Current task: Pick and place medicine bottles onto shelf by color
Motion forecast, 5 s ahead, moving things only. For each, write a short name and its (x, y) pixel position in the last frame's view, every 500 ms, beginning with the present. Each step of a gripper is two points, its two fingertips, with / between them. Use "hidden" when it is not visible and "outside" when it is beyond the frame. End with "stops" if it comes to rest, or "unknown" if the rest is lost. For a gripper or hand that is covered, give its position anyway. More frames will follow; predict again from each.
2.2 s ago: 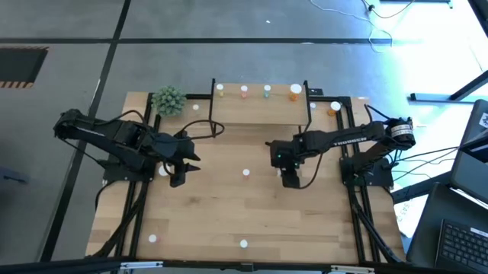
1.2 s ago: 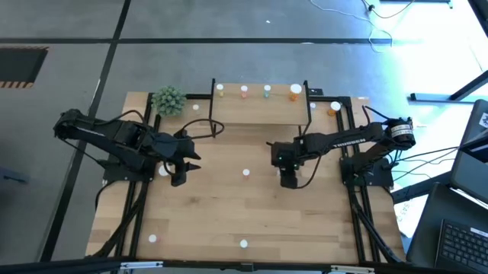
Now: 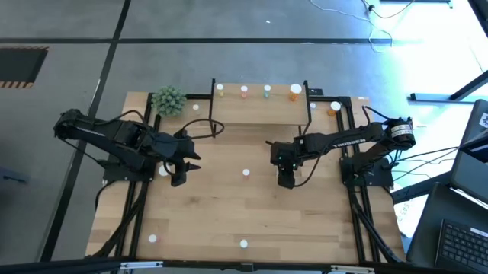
yellow medicine bottle with white cap: (279, 174) (279, 174) hidden hidden hidden hidden hidden hidden (251, 137) (243, 123) hidden
robot's left gripper: (201, 160)/(201, 168) (201, 160)/(201, 168) (201, 160)/(201, 168) (201, 160)/(201, 168) (201, 160)/(201, 168) (201, 159)/(201, 167) (202, 155)/(202, 164) (202, 151)/(203, 159) (202, 149)/(204, 157) stops
robot's right gripper: (279, 176)/(280, 169) (280, 178)/(280, 171) (279, 176)/(280, 168) (277, 177)/(278, 170) (279, 177)/(280, 170) (279, 176)/(279, 171) (277, 176)/(278, 171) (270, 171)/(271, 165) (256, 146)/(258, 140) (239, 125)/(240, 119) (231, 112)/(233, 106)

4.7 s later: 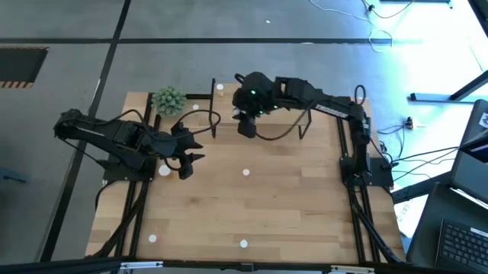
yellow medicine bottle with white cap: (237, 114) hidden hidden hidden hidden hidden hidden hidden hidden (229, 107) (229, 107)
robot's left gripper: (204, 148)/(205, 156) (204, 148)/(206, 155) (204, 147)/(206, 155) (204, 147)/(206, 155) (204, 147)/(206, 155) (204, 147)/(206, 155) (203, 138)/(206, 146) (202, 135)/(206, 143) (202, 135)/(206, 143) (202, 135)/(206, 143) (203, 125)/(208, 131)
robot's right gripper: (233, 117)/(234, 111) (240, 112)/(242, 107) (244, 109)/(246, 104) (232, 107)/(234, 102) (229, 111)/(231, 106) (229, 110)/(231, 105) (230, 110)/(232, 105) (229, 109)/(231, 104) (228, 108)/(231, 100) (231, 105)/(235, 97) (242, 109)/(244, 99)

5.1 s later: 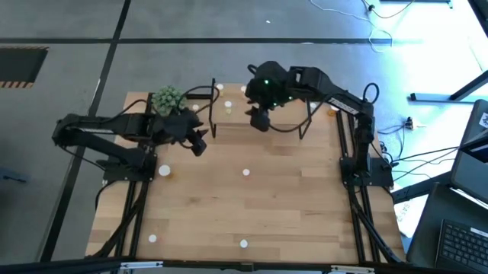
robot's left gripper: (205, 124)/(209, 130) (207, 117)/(212, 124) (207, 117)/(212, 123) (219, 117)/(223, 124) (229, 117)/(231, 124) (233, 114)/(235, 120) (230, 109)/(233, 115) (227, 104)/(230, 111) (230, 108)/(233, 114) (230, 102)/(233, 109) (227, 102)/(231, 108)
robot's right gripper: (246, 113)/(248, 103) (239, 120)/(240, 112) (238, 117)/(238, 114) (248, 109)/(248, 107) (254, 104)/(255, 102) stops

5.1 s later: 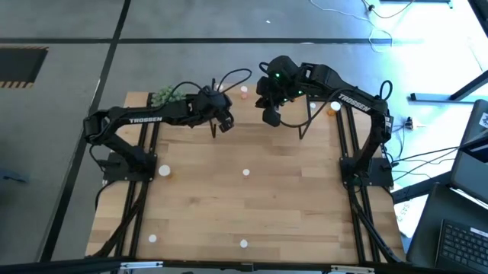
yellow medicine bottle with white cap: hidden hidden (231, 105) (225, 100) (224, 100) stops
robot's left gripper: (226, 101)/(230, 107) (232, 104)/(236, 111) (234, 92)/(238, 98) (219, 85)/(224, 91) (212, 90)/(217, 96) stops
robot's right gripper: (256, 106)/(256, 104) (256, 106)/(256, 104) (256, 106)/(256, 104) (245, 111)/(245, 109) (233, 108)/(234, 106) (230, 102)/(231, 100) (229, 105)/(230, 103) (228, 106)/(229, 104) (225, 104)/(226, 102) (223, 105)/(223, 104) (226, 102)/(227, 100)

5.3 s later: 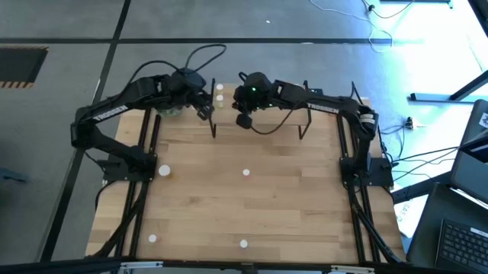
robot's left gripper: (202, 90)/(208, 96) (196, 104)/(201, 110) (202, 121)/(207, 127) (203, 141)/(207, 148) (202, 151)/(205, 159) stops
robot's right gripper: (232, 107)/(233, 105) (252, 118)/(252, 116) (273, 139)/(273, 136) (281, 160)/(281, 158) (271, 174)/(271, 172) (266, 174)/(266, 169) (263, 175)/(262, 166) (260, 173)/(258, 164) (253, 171)/(252, 162) (252, 176)/(250, 167) (250, 175)/(250, 166)

